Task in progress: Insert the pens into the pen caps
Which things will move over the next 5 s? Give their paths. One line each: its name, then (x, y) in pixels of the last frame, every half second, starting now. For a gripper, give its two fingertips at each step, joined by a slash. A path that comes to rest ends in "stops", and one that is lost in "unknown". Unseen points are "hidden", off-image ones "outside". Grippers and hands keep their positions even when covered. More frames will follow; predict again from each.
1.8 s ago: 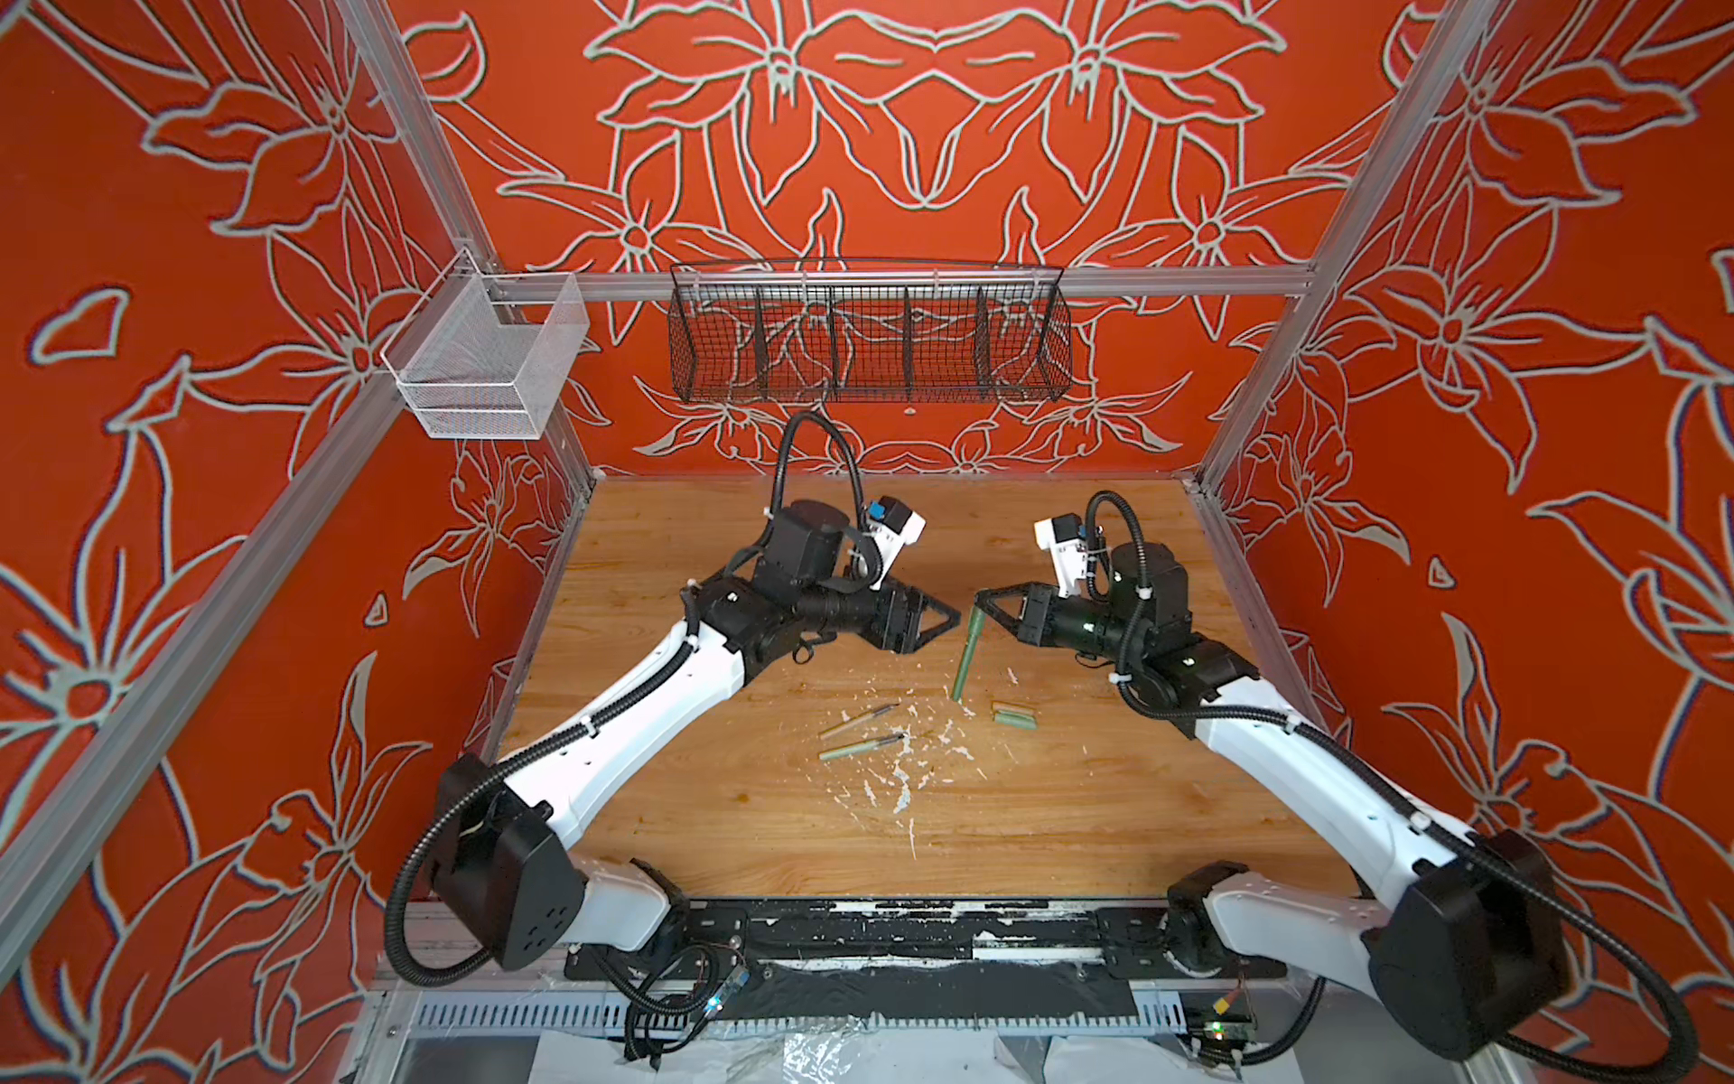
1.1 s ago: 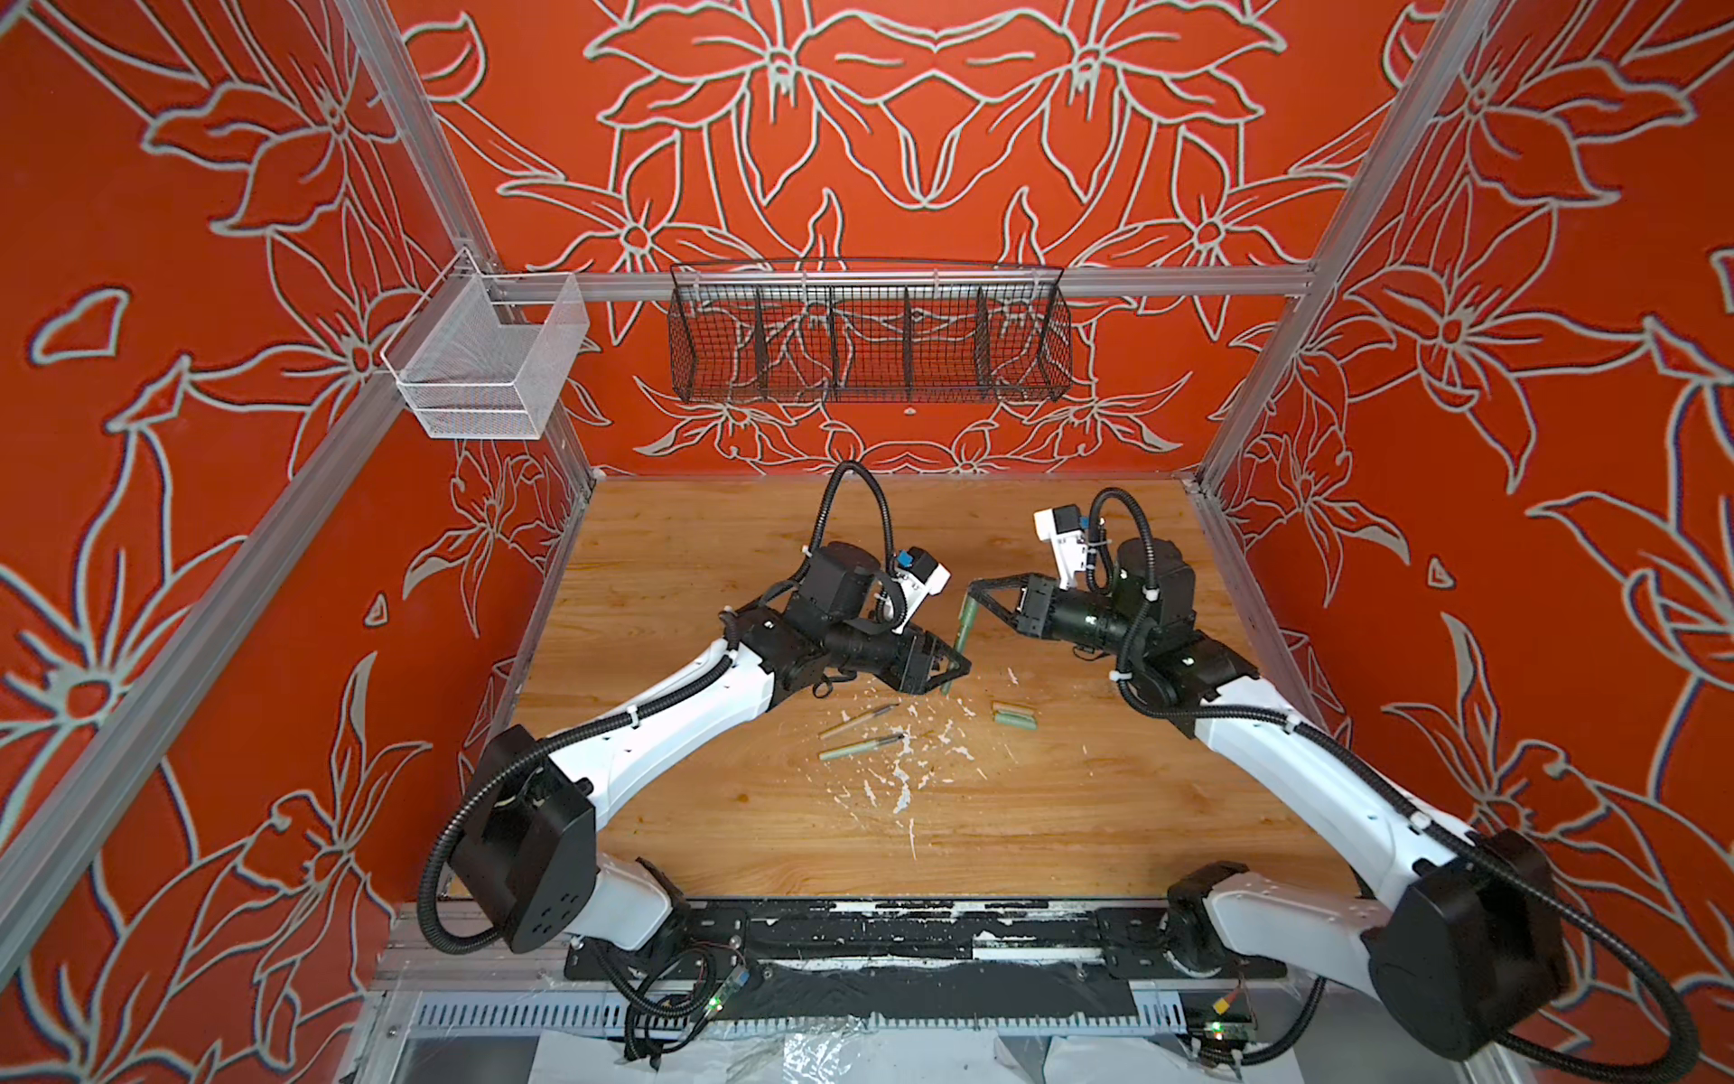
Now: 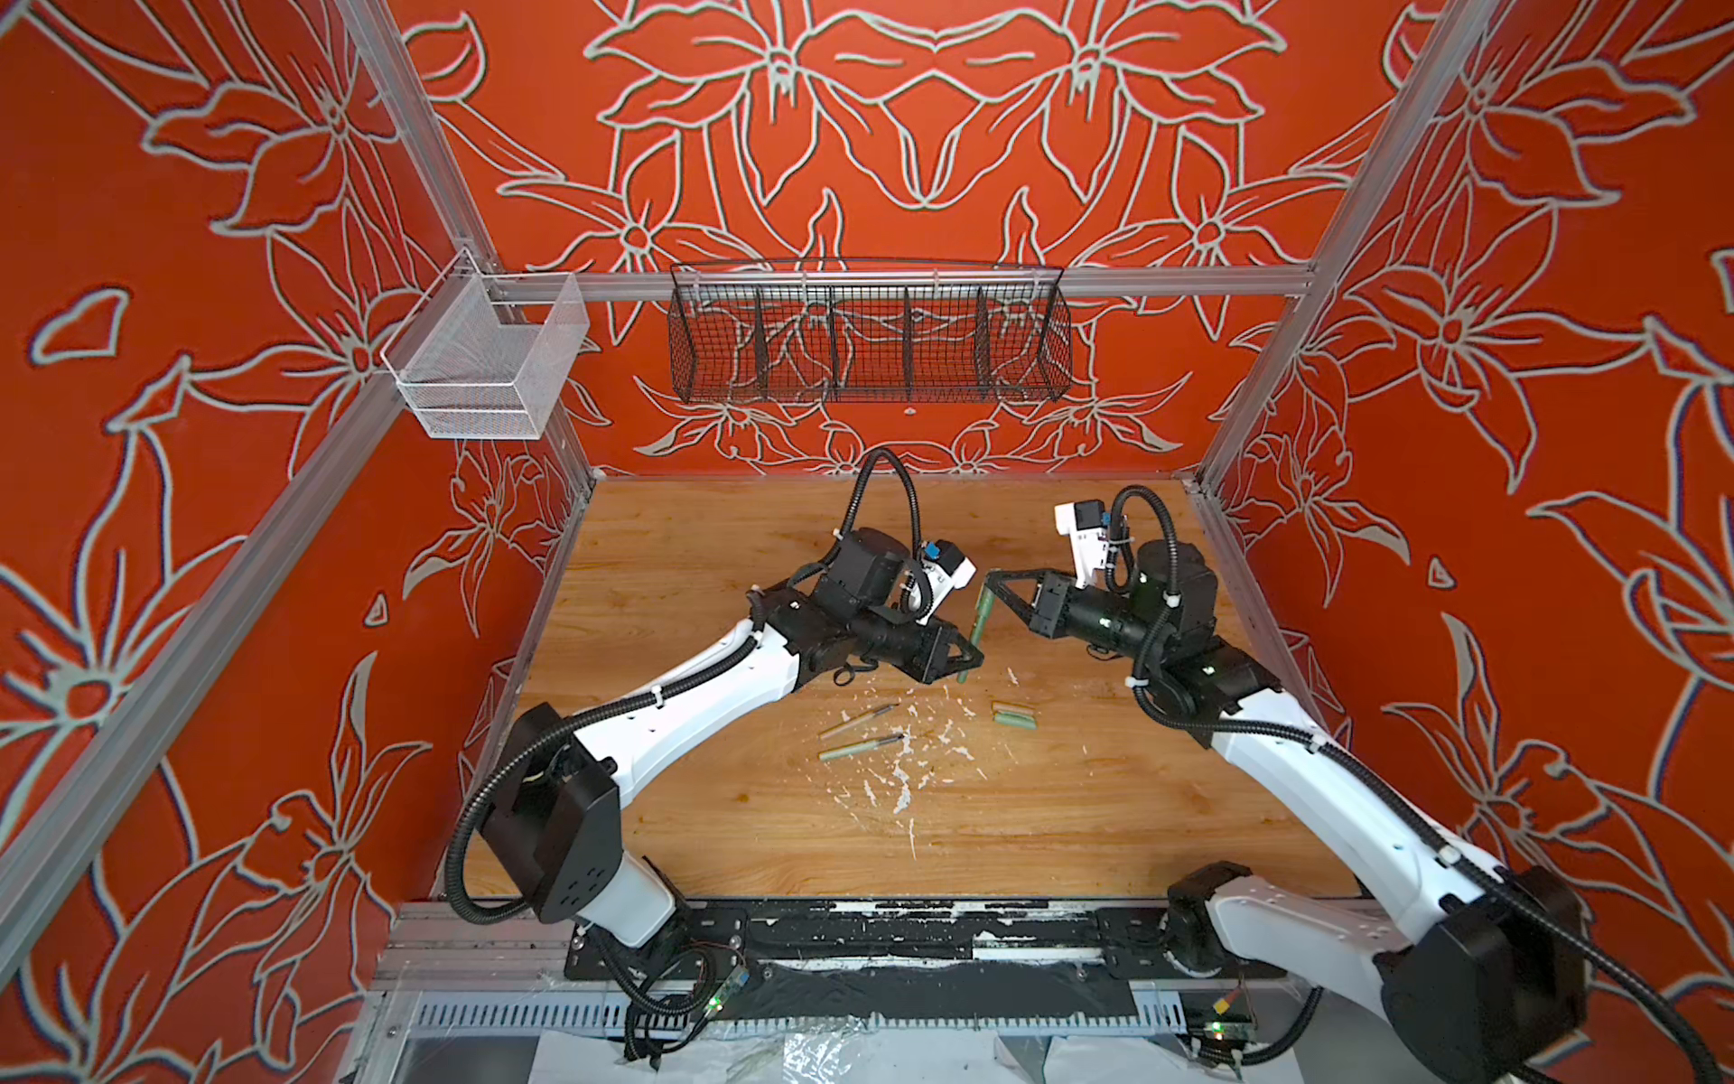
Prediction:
dark green capped pen: (975, 634) (994, 612) (978, 718) (976, 666) (971, 638) (974, 634) (978, 639) (977, 666) (976, 692) (976, 696) (977, 639)
robot's left gripper: (973, 655)/(976, 656) (990, 633)/(993, 634) (967, 502)/(969, 502) (930, 592)/(962, 603) (939, 657)/(974, 678) (966, 654)/(982, 664) (968, 662)/(982, 670) (978, 659)/(981, 661) (981, 639)/(983, 640) (958, 537)/(959, 537) (945, 659)/(975, 680)
robot's right gripper: (987, 580)/(991, 580) (1005, 570)/(1009, 569) (979, 666)/(984, 665) (995, 615)/(1000, 615) (984, 588)/(987, 588) (988, 587)/(992, 588) (994, 585)/(998, 585) (997, 582)/(1001, 582) (1008, 575)/(1013, 574) (987, 646)/(991, 646) (985, 589)/(989, 589)

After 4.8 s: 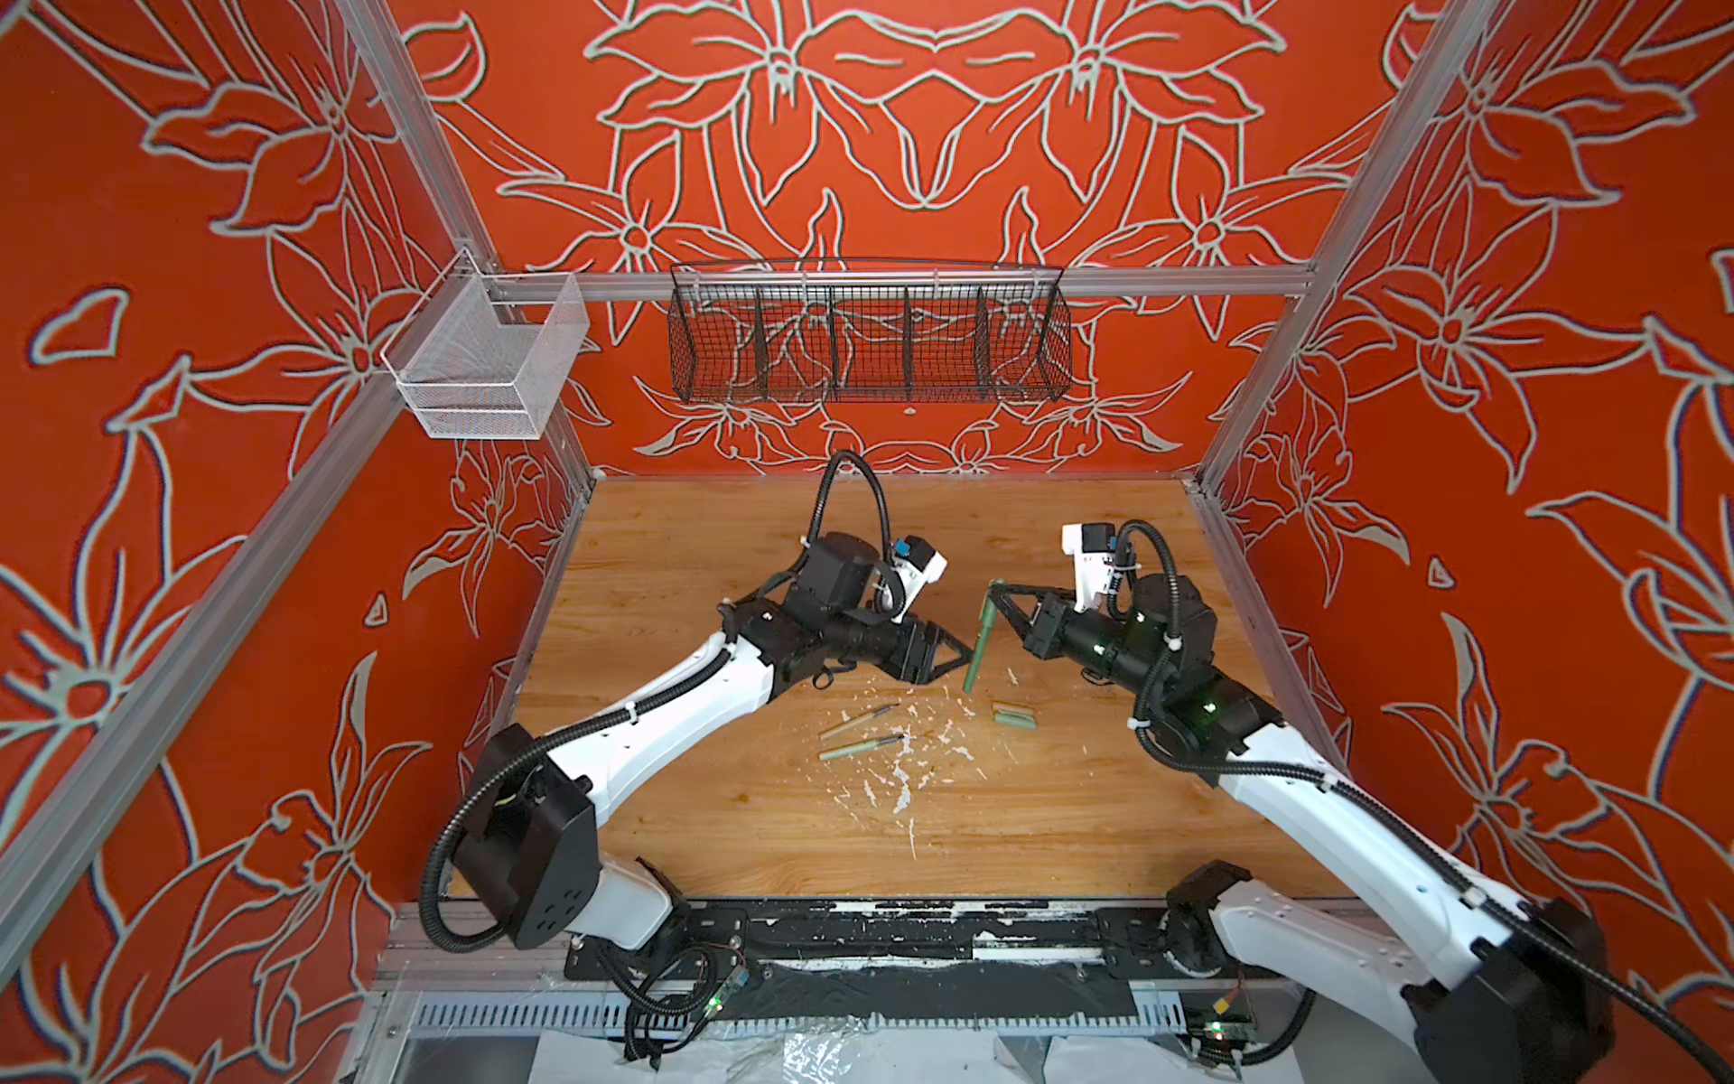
dark green capped pen: (978, 642) (975, 631) (973, 619) (975, 616) (977, 620) (977, 622) (976, 622) (982, 609) (995, 600) (1002, 597) (1002, 646)
robot's left gripper: (940, 641)/(970, 657) (953, 651)/(978, 668) (972, 653)/(975, 654) (971, 655)/(974, 657) (978, 664)/(981, 666) (978, 664)/(980, 666) (974, 662)/(977, 665) (980, 639)/(984, 641) (998, 627)/(1001, 629) (999, 627)/(1002, 629) (930, 566)/(968, 571)
robot's right gripper: (992, 590)/(996, 590) (982, 577)/(986, 578) (988, 577)/(992, 577) (995, 592)/(1014, 588) (976, 596)/(992, 592) (981, 583)/(991, 582) (983, 576)/(986, 576) (992, 563)/(995, 562) (1005, 554)/(1009, 554) (1011, 555)/(1015, 555) (999, 602)/(1005, 602)

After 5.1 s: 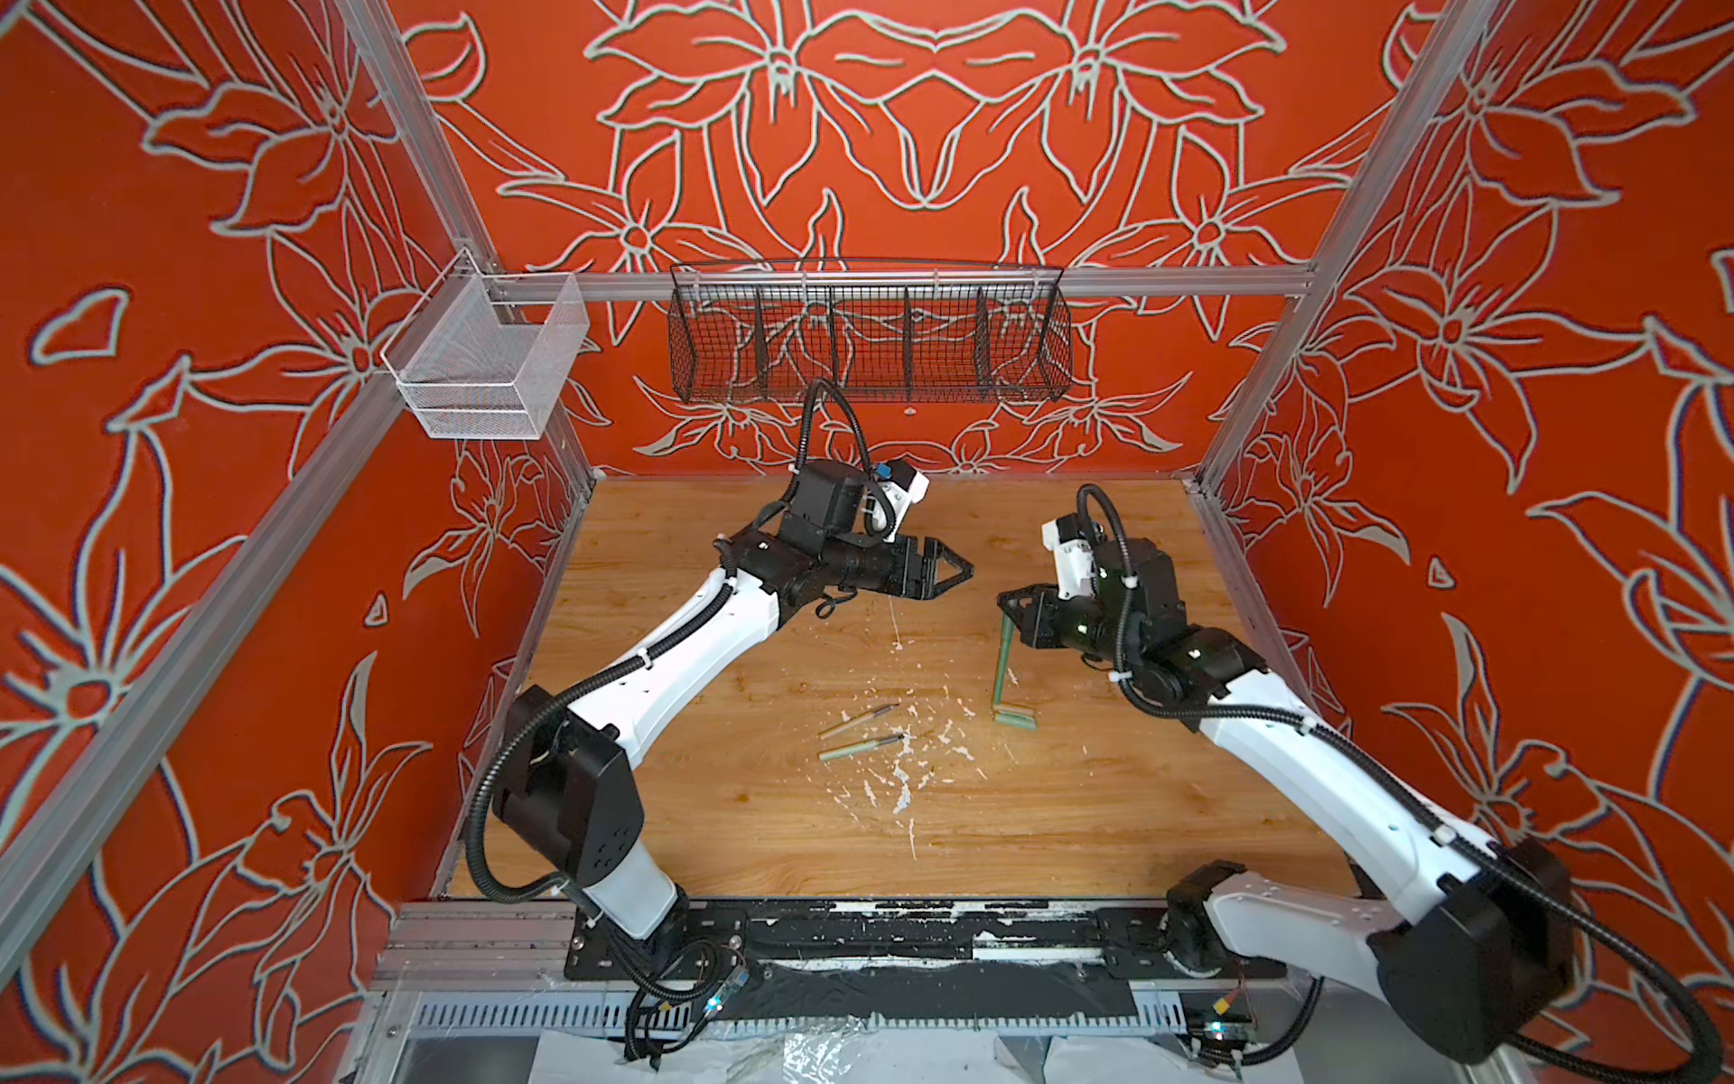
dark green capped pen: (1002, 653) (1039, 636) (1057, 629) (1074, 633) (1078, 634) hidden hidden hidden hidden (1078, 634) (1078, 634)
light green pen cap: (1013, 721) (1013, 721) (1013, 721) (1013, 721) (1013, 721) (1013, 721) hidden hidden hidden (1008, 748) (994, 751)
robot's left gripper: (930, 566)/(969, 572) (833, 643)/(892, 656) (779, 670)/(843, 680) stops
robot's right gripper: (1003, 598)/(1009, 598) (1036, 589)/(1042, 589) (1050, 589)/(1056, 588) (1045, 599)/(1065, 597) (1056, 573)/(1084, 572) (1018, 712)/(1046, 708) (1001, 720)/(1030, 720) (992, 710)/(1020, 710) (990, 719)/(1017, 720) (971, 741)/(997, 739) (948, 743)/(974, 738)

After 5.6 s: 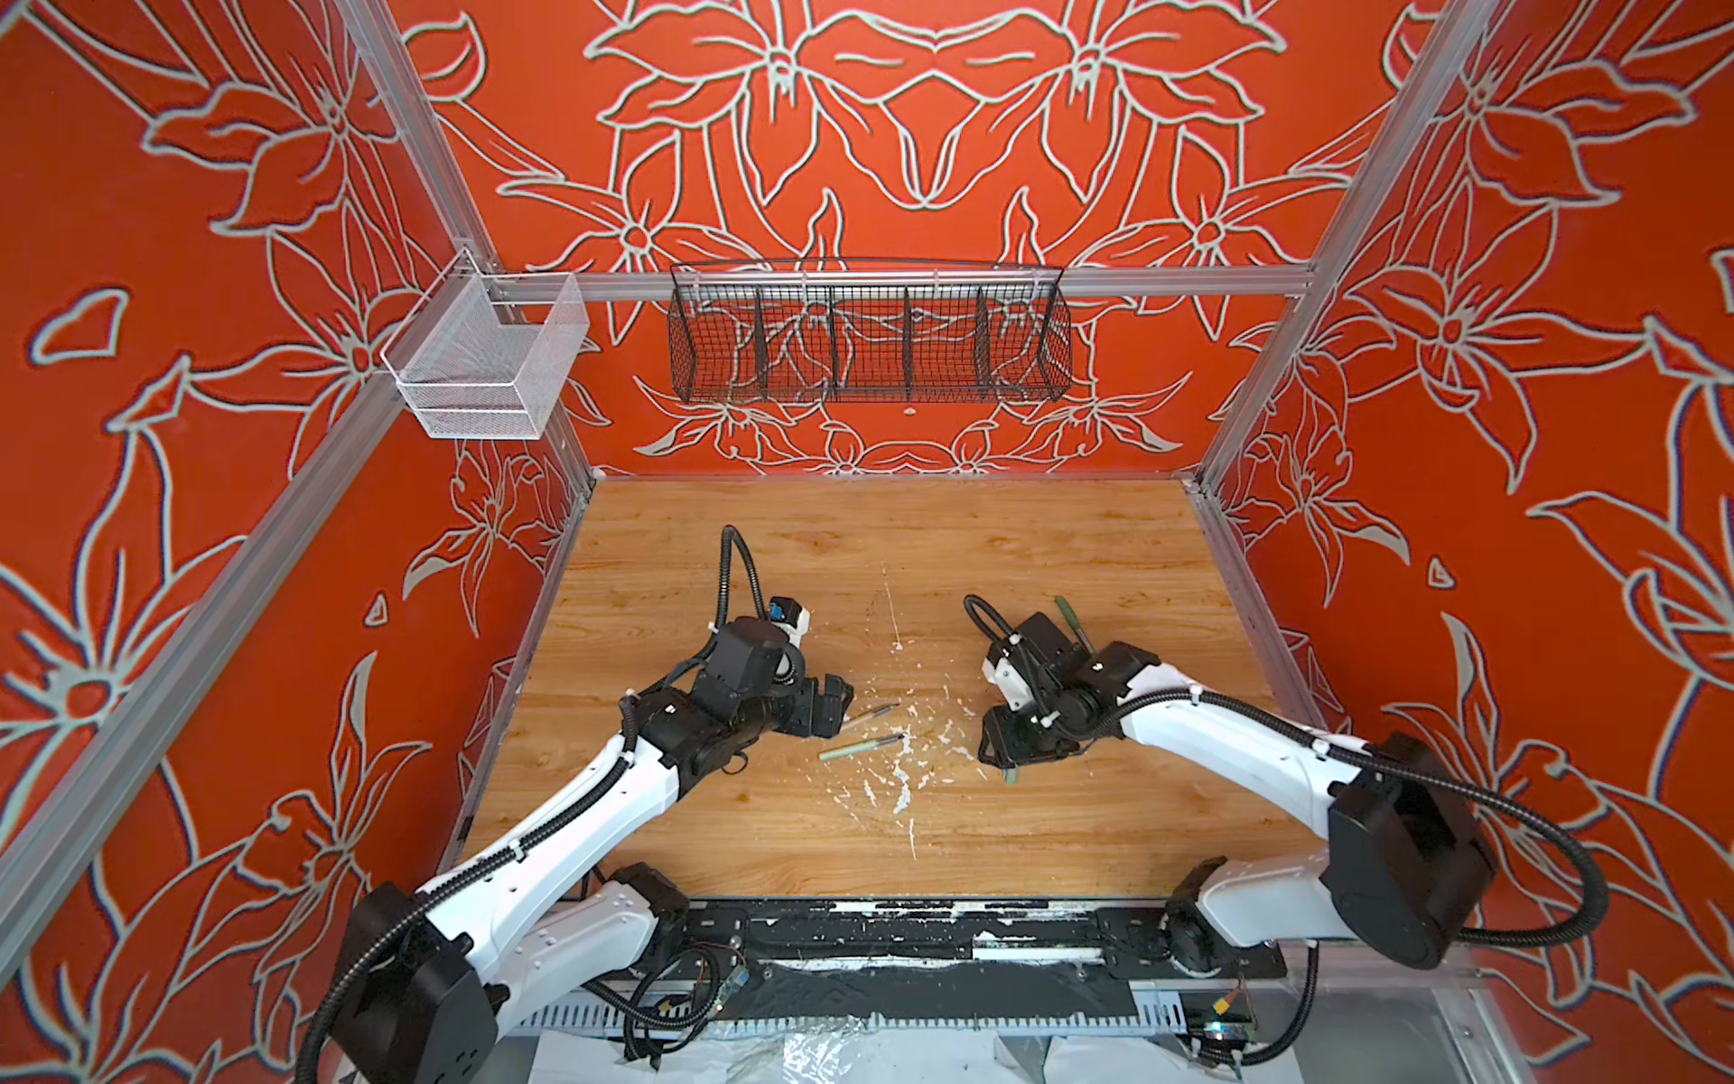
robot's left gripper: (786, 681)/(849, 693) (788, 683)/(851, 695) (789, 683)/(851, 695) (790, 685)/(852, 696) (814, 702)/(874, 720) (856, 745)/(911, 778) (854, 738)/(906, 773) (855, 748)/(906, 783) (842, 768)/(884, 792) (840, 770)/(869, 785) (844, 773)/(857, 780)

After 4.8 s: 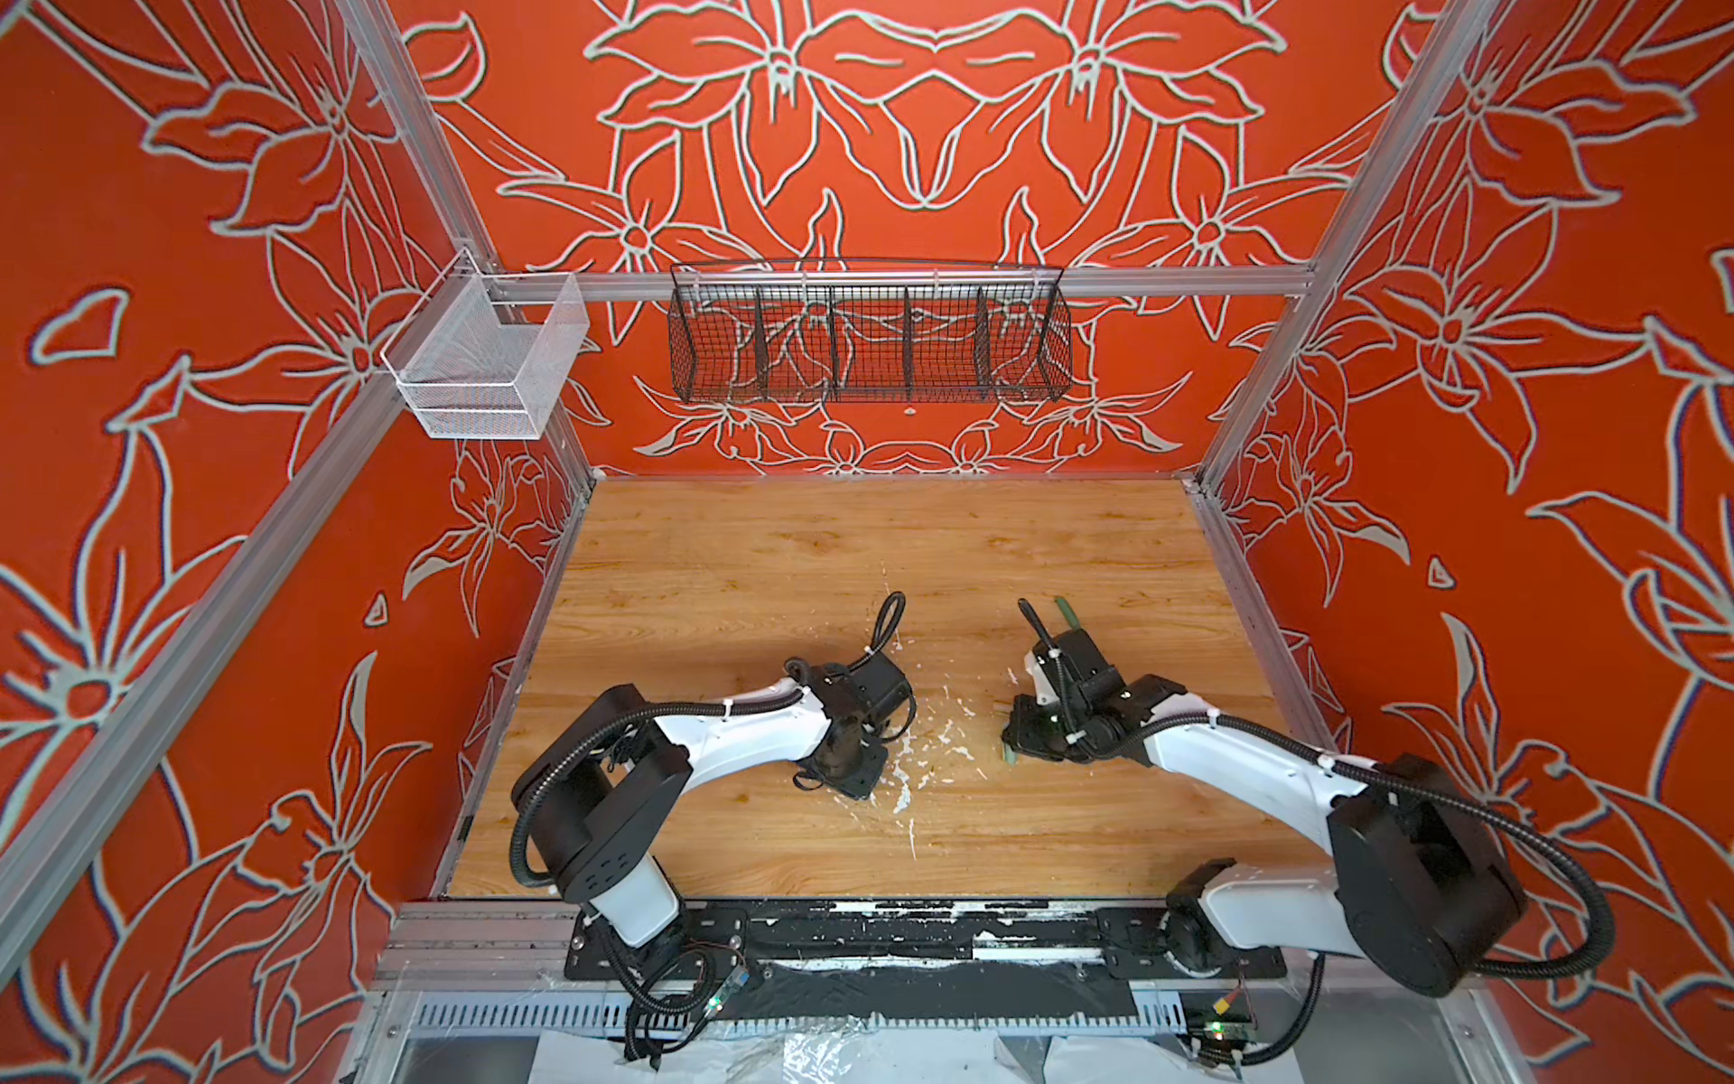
light green pen cap: (1008, 740) (1008, 737) (1011, 684) (1014, 631) (1013, 587) (1005, 562) (996, 560) (991, 567) (996, 572) (996, 578) (993, 588)
robot's left gripper: (841, 774)/(859, 784) (850, 772)/(857, 776) (863, 778)/(866, 780) (922, 720)/(924, 721) (948, 674)/(951, 676) stops
robot's right gripper: (1007, 736)/(1014, 737) (1006, 731)/(1012, 732) (1006, 729)/(1012, 730) (999, 657)/(1005, 659) (1019, 581)/(1025, 582) (1005, 557)/(1010, 559) (994, 553)/(999, 555) (993, 563)/(998, 565) (994, 571)/(998, 573) stops

